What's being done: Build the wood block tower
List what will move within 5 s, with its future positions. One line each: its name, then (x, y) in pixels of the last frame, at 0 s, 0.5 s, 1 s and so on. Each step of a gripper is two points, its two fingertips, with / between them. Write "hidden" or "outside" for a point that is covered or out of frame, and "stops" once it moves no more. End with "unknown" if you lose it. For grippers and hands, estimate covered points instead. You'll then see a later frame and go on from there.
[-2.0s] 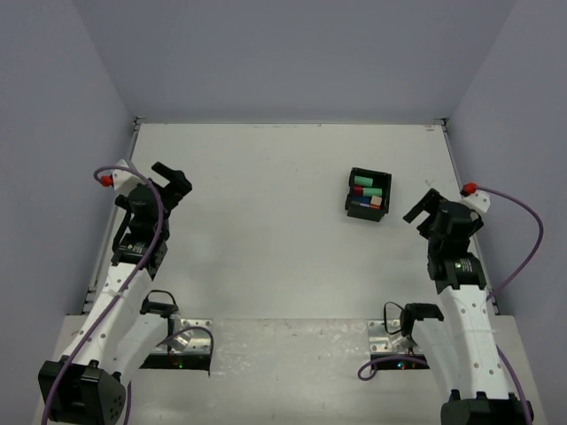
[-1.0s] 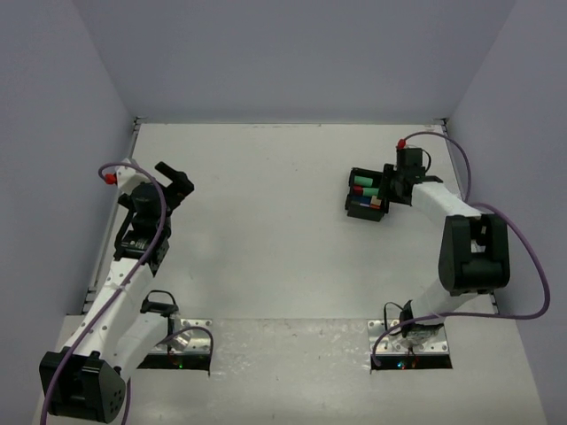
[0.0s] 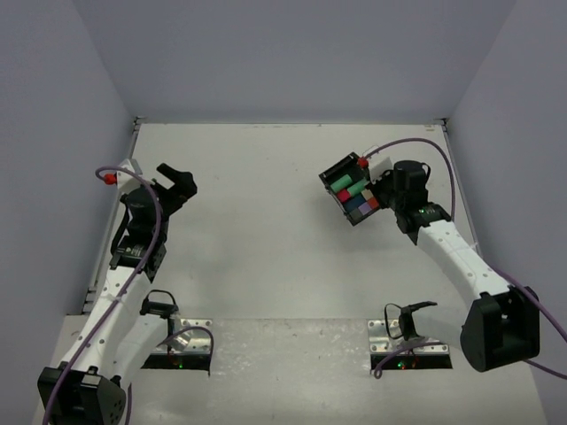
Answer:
black plastic bin: (353, 188) (327, 198) (330, 195) (333, 191) (335, 187) (331, 184) (329, 186) (324, 182) (317, 172) (338, 151) (343, 150)
green cylinder block: (341, 183) (315, 200) (317, 195) (319, 189) (320, 185) hidden hidden hidden hidden (194, 211) (176, 220)
green cylinder block: (358, 187) (330, 194) hidden hidden hidden hidden (300, 193) (269, 214) (245, 242) stops
tan cube with windows: (367, 195) hidden hidden hidden hidden hidden (278, 223) (255, 234) (240, 251) stops
orange-red cube: (373, 203) hidden hidden hidden hidden hidden hidden (288, 232) (279, 241) stops
crimson house-shaped block: (344, 196) (325, 207) hidden hidden hidden hidden hidden hidden (273, 215) stops
purple cube: (364, 208) (348, 206) hidden hidden hidden hidden hidden hidden hidden (283, 201) (283, 201)
dark blue rectangular block: (354, 203) (338, 206) hidden hidden hidden hidden hidden hidden hidden hidden hidden
robot's left gripper: (163, 190)/(188, 174) (166, 196)/(192, 180) (170, 198)/(195, 183) (216, 210)/(241, 200) (244, 209)/(268, 202) (243, 211)/(267, 204) (242, 213)/(266, 206) (254, 214)/(277, 208) (244, 204)/(270, 198) (173, 202)/(195, 183) (171, 219)/(191, 200)
robot's right gripper: (376, 187)/(377, 186) (344, 182)/(345, 181) (349, 180)/(349, 179) (347, 176)/(347, 175) (341, 178)/(341, 177) (333, 176)/(333, 176) (329, 179)/(328, 178) (324, 181)/(324, 181) (320, 171)/(320, 170) (343, 151)/(343, 151) (354, 151)/(354, 151)

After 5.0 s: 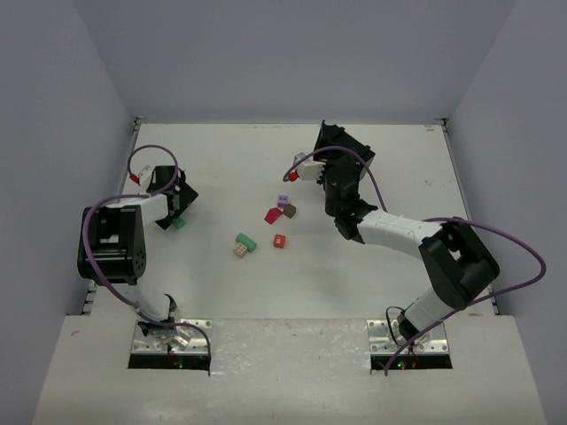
black plastic bin: (343, 150) (360, 143) (389, 162) (367, 169) (347, 169) (346, 171) (366, 169) (405, 162) (414, 165) (414, 173) (414, 173)
dark blue rectangular block: hidden (360, 134) (383, 181) hidden hidden hidden (317, 244) stops
robot's right gripper: (354, 151)/(354, 151) (378, 134)/(379, 133) (407, 169)/(408, 169) (368, 162)/(369, 162) (344, 161)/(343, 160) (338, 180)/(338, 180) (385, 129)/(386, 128) (430, 158)/(432, 158) (431, 174)/(433, 175) (417, 165)/(443, 178) (384, 168)/(413, 173)

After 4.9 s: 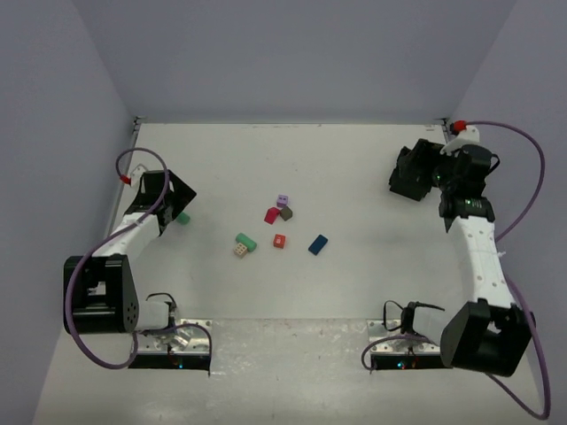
tan cube with windows: (240, 251) (240, 251) (240, 251) (240, 251) (240, 251) (240, 251) hidden hidden hidden hidden (229, 243)
robot's left gripper: (169, 215)/(190, 195) (168, 218)/(189, 197) (169, 218)/(189, 198) (166, 221)/(186, 200) (187, 217)/(211, 200) (220, 256)/(248, 247) (222, 259)/(247, 252) (218, 260)/(242, 254) (204, 254)/(231, 246) (217, 246)/(244, 238) (215, 242)/(235, 234)
robot's right gripper: (401, 159)/(429, 166) (346, 222)/(371, 218) (337, 235)/(360, 229) (335, 236)/(357, 229) (334, 236)/(357, 229) (337, 233)/(361, 229) (340, 233)/(365, 230) (341, 234)/(367, 232) (343, 235)/(369, 233) stops

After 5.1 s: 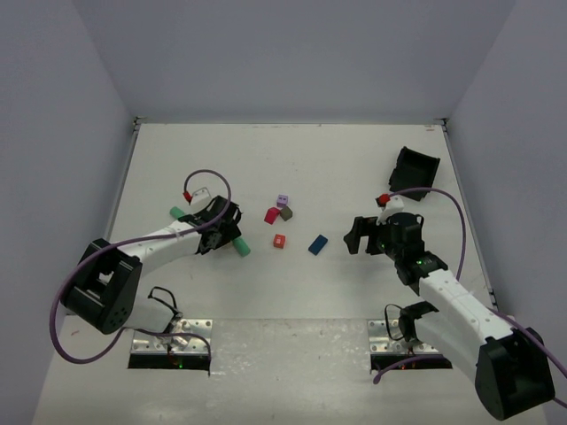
tan cube with windows: (229, 243) hidden hidden hidden hidden hidden (259, 274) stops
orange-red cube: (279, 241) (279, 241) (279, 241) (279, 241) (279, 241) (279, 241) (279, 241) (279, 241) (279, 241) hidden (281, 254)
robot's left gripper: (213, 242)/(232, 234) (218, 246)/(227, 242) (224, 243)/(231, 241) (248, 262)/(255, 262) (259, 270)/(266, 271) (254, 269)/(275, 270) (249, 243)/(280, 241) (224, 239)/(252, 229) (218, 250)/(246, 240) stops
robot's right gripper: (344, 236)/(371, 235) (344, 236)/(370, 235) (344, 237)/(370, 235) (343, 237)/(369, 236) (342, 239)/(367, 238) (341, 239)/(367, 238) (331, 242)/(355, 237) (296, 254)/(309, 230) (282, 256)/(286, 231) (278, 254)/(281, 242) (282, 259)/(284, 252)

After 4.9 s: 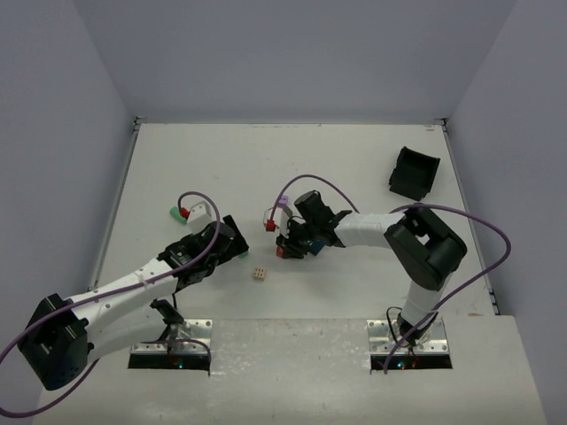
orange-red cube: (282, 251) (278, 266) (274, 276) (270, 277) stops
robot's left gripper: (216, 251)/(244, 240) (215, 252)/(243, 241) (215, 252)/(243, 242) (215, 252)/(243, 242) (214, 253)/(242, 242) (215, 253)/(243, 243) (214, 253)/(243, 243) (215, 253)/(243, 243) (216, 253)/(244, 243) (212, 252)/(241, 241) (168, 233)/(192, 213)
robot's right gripper: (282, 256)/(283, 249) (282, 285)/(283, 278) (276, 282)/(278, 275) (271, 281)/(274, 274) (270, 283)/(273, 276) (268, 282)/(271, 275) (268, 283)/(270, 276) (268, 283)/(270, 276) (268, 285)/(271, 274) (268, 292)/(277, 264) (283, 274)/(296, 247)

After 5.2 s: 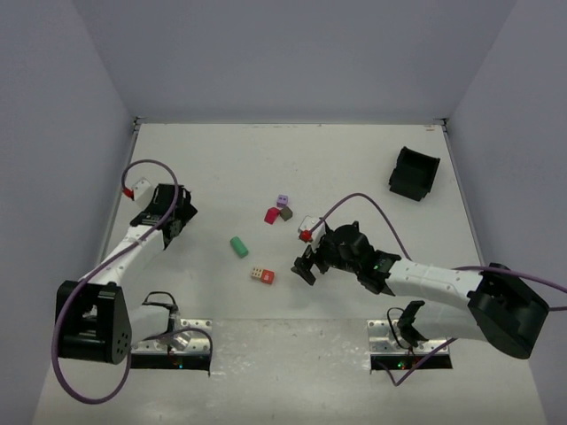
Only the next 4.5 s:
green cylinder block: hidden (180, 215) hidden hidden (266, 218) (283, 246) (285, 245) stops
robot's left gripper: (162, 233)/(186, 213) (170, 225)/(189, 212) (178, 222)/(185, 217) (187, 217)/(193, 213) (270, 225)/(273, 231) (281, 251)/(282, 258) (283, 248)/(284, 255) (283, 247)/(284, 254) (283, 246)/(284, 253) (280, 235)/(286, 262)
robot's right gripper: (290, 269)/(306, 244) (293, 267)/(310, 244) (294, 267)/(310, 244) (295, 265)/(312, 243) (297, 253)/(312, 233) (290, 254)/(299, 229) (288, 255)/(293, 235) (287, 251)/(290, 238) (287, 244)/(288, 238) (287, 243)/(288, 237)

